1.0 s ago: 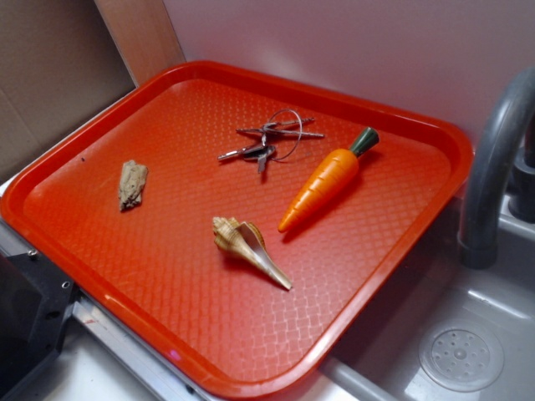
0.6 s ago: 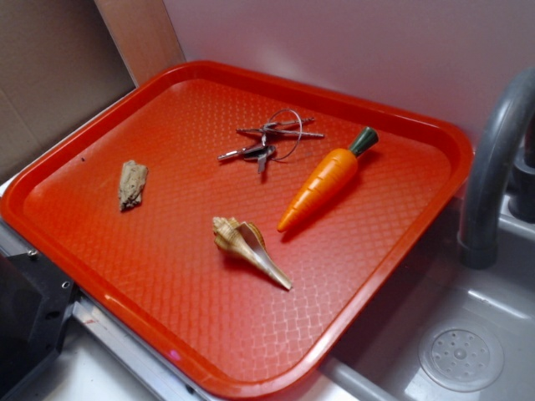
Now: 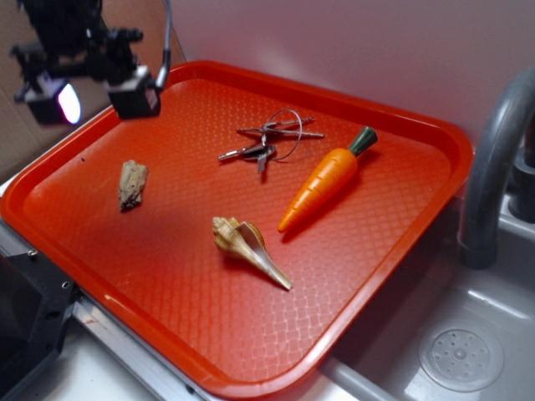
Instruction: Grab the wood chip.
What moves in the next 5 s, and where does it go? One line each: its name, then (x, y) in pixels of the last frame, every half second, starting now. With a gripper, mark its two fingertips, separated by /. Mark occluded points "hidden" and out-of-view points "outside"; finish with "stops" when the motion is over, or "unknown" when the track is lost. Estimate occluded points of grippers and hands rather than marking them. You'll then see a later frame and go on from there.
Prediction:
wood chip: (132, 185) (134, 184) (142, 179) (150, 174) (156, 162) (165, 133) (167, 128) stops
robot's right gripper: (84, 117)/(147, 111) (84, 189)/(141, 181) (105, 187)/(158, 182) (117, 199)/(161, 195) (108, 195)/(143, 195) (103, 139)/(156, 136) (114, 144)/(167, 140) (129, 127)/(182, 120) (150, 112)/(202, 105) (155, 129)/(204, 125) (156, 128)/(205, 124)

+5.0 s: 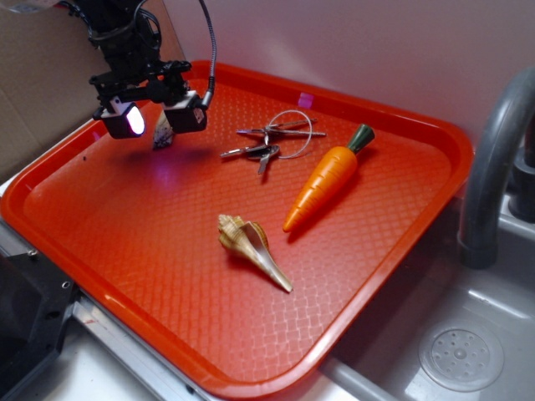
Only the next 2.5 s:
robot's right gripper: (156, 128)/(205, 124) (135, 113)/(183, 104) (156, 126)/(203, 120) (170, 129)/(217, 126) (183, 130)/(215, 128) (186, 129)/(212, 128)

